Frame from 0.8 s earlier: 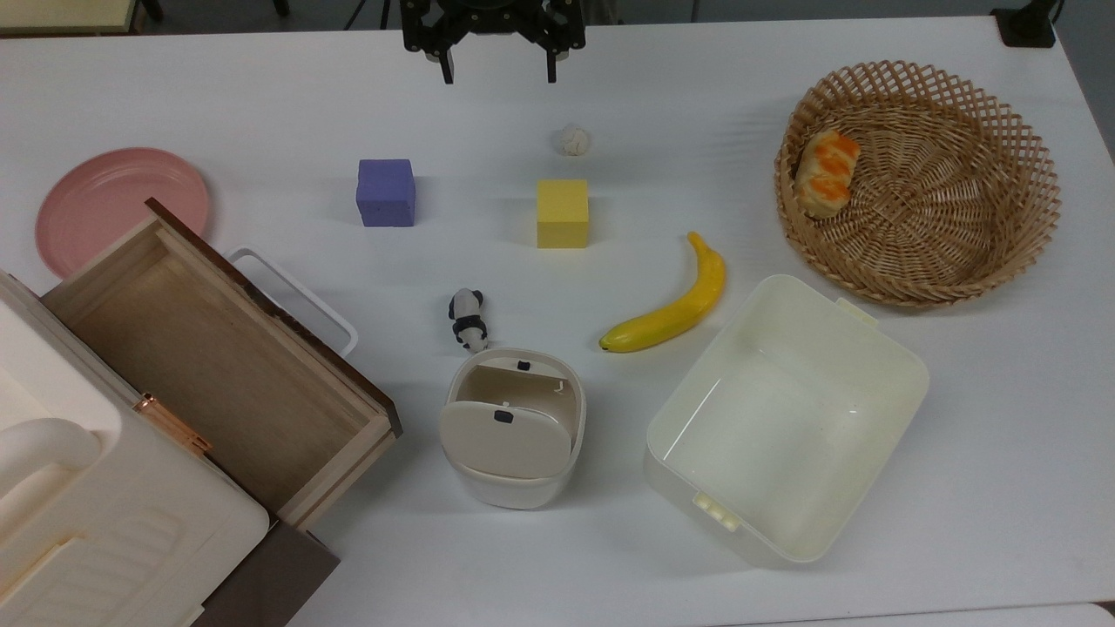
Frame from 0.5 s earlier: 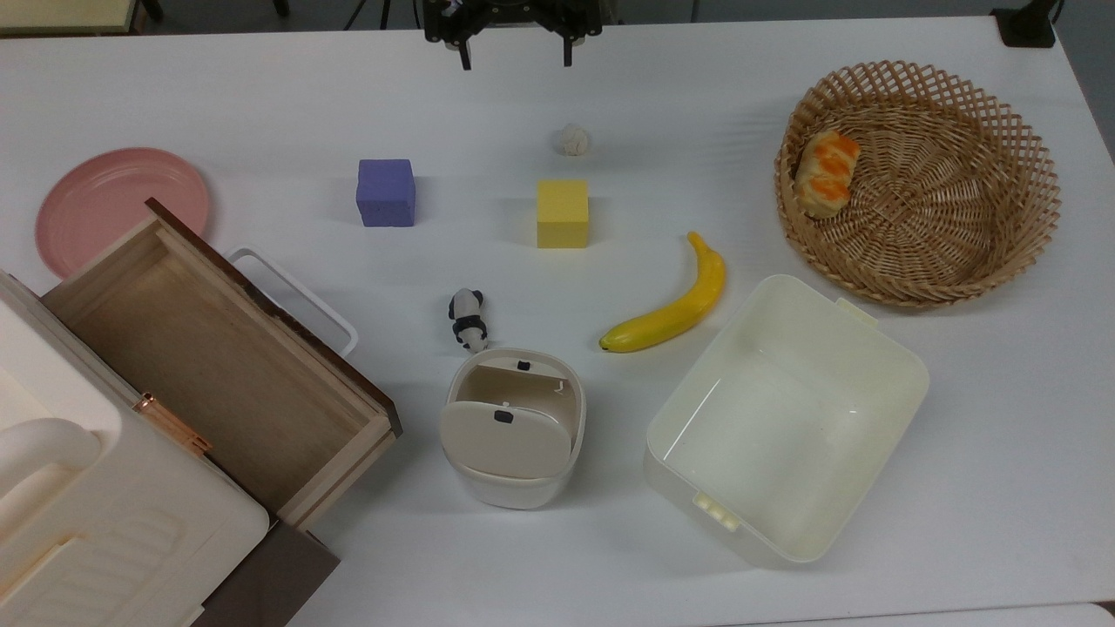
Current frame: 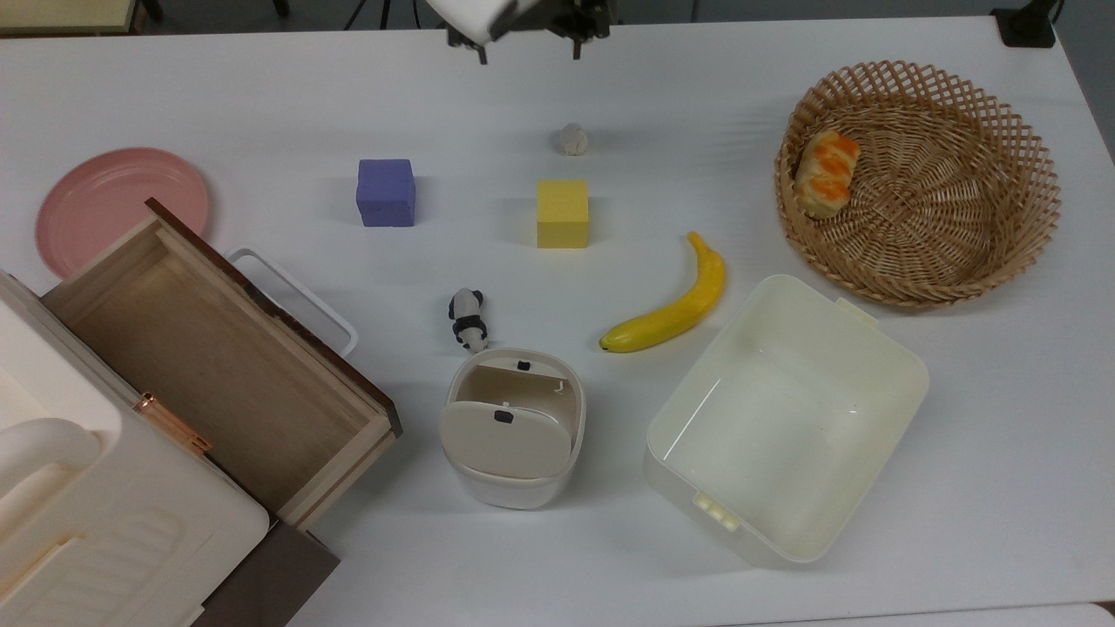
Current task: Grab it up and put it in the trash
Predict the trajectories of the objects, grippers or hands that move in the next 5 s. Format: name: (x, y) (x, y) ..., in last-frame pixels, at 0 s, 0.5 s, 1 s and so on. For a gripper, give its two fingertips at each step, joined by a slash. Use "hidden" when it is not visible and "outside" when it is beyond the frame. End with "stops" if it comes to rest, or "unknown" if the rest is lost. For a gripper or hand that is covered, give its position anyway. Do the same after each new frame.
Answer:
small crumpled paper ball: (571, 139) (571, 139) hidden hidden hidden (607, 201) (560, 304) hidden (510, 402) stops
gripper: (489, 56)/(573, 51) (518, 103)/(584, 97) (548, 145)/(590, 140) (575, 141)/(589, 139) (592, 161)/(606, 158) (615, 207)/(633, 204) (553, 321)/(573, 320) (489, 366)/(559, 371) (463, 321)/(568, 334) (475, 150)/(569, 167) (490, 106)/(581, 115)

